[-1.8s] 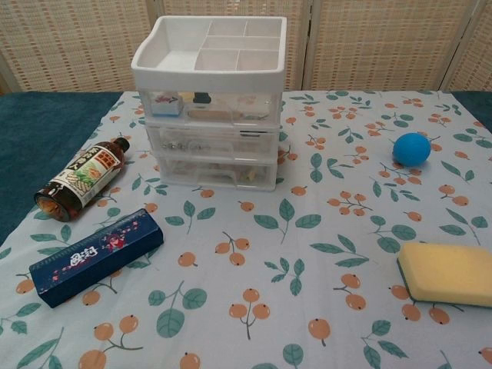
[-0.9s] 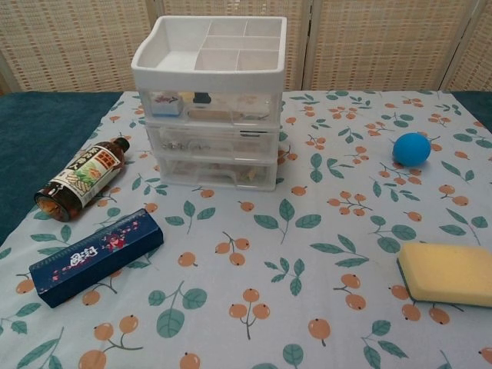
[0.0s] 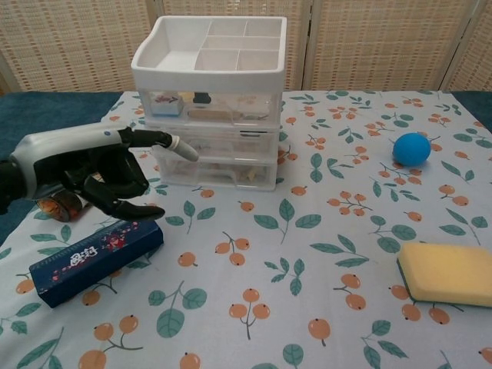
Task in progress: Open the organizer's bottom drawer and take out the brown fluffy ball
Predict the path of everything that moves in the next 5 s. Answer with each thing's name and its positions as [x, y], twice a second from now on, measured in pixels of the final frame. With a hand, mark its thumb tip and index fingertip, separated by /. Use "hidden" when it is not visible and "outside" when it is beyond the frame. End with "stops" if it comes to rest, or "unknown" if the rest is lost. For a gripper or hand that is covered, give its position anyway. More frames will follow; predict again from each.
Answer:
five-fingered robot hand: [163, 212]/[196, 158] [220, 204]/[234, 175] [223, 199]/[224, 177] [228, 195]/[221, 179] [236, 193]/[223, 183] [236, 188]/[219, 182] [241, 182]/[222, 180] [241, 178]/[222, 177] [238, 173]/[221, 175] [236, 168]/[220, 172] [236, 167]/[220, 171]

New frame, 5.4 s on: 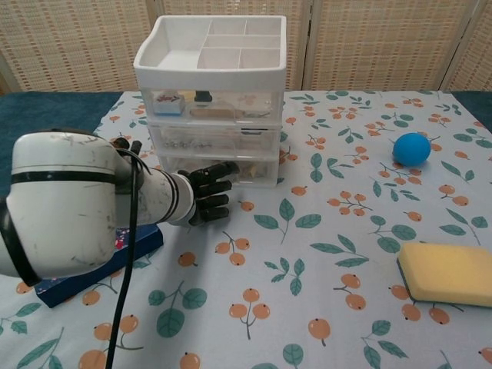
clear plastic bottom drawer: [221, 158] [222, 159] [223, 163] [223, 166] [223, 168] [223, 168] [223, 168] [223, 168] [223, 168] [224, 169] [224, 178]
brown fluffy ball: [230, 160] [231, 161] [232, 165] [232, 167] [232, 168] [232, 168] [232, 168] [232, 168] [232, 169] [233, 170] [234, 177]
five-fingered robot hand: [238, 168]/[221, 171] [239, 171]/[222, 173] [240, 177]/[223, 178] [238, 181]/[221, 181] [232, 185]/[217, 183] [229, 196]/[219, 179] [234, 184]/[230, 155] [229, 191]/[228, 163] [225, 197]/[228, 169] [225, 204]/[232, 174] [227, 210]/[233, 185]

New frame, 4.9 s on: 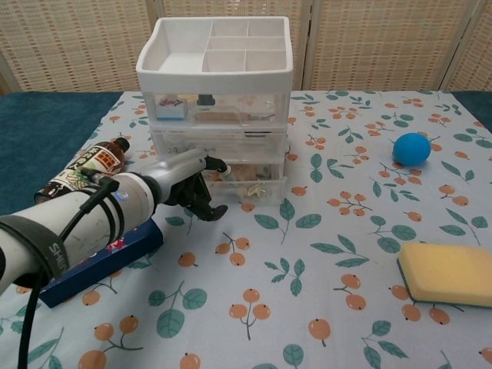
clear plastic bottom drawer: [224, 175] [224, 190] [224, 202] [226, 206] stops
brown fluffy ball: [234, 175] [234, 188] [237, 199] [240, 203] [241, 204] stops
five-fingered robot hand: [227, 208]/[232, 181] [228, 218]/[235, 198] [231, 229]/[239, 214] [231, 217]/[246, 198] [229, 192]/[253, 164] [225, 187]/[259, 153] [222, 205]/[266, 173] [221, 213]/[271, 182] [220, 216]/[266, 189] [219, 217]/[258, 194] [217, 219]/[256, 197]

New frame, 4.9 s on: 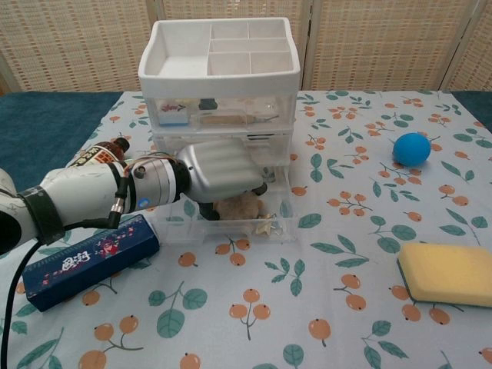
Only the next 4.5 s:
brown fluffy ball: [238, 207] [238, 209] [236, 208] [231, 206] [224, 196] [171, 167] [78, 175] [98, 201] [107, 213] [107, 213]
five-fingered robot hand: [218, 218]/[256, 197] [216, 220]/[255, 199] [214, 220]/[253, 200] [210, 219]/[247, 196] [201, 211]/[239, 182] [151, 186]/[188, 146] [58, 192]/[98, 152] [71, 206]/[105, 169] [29, 168]/[62, 112] outside

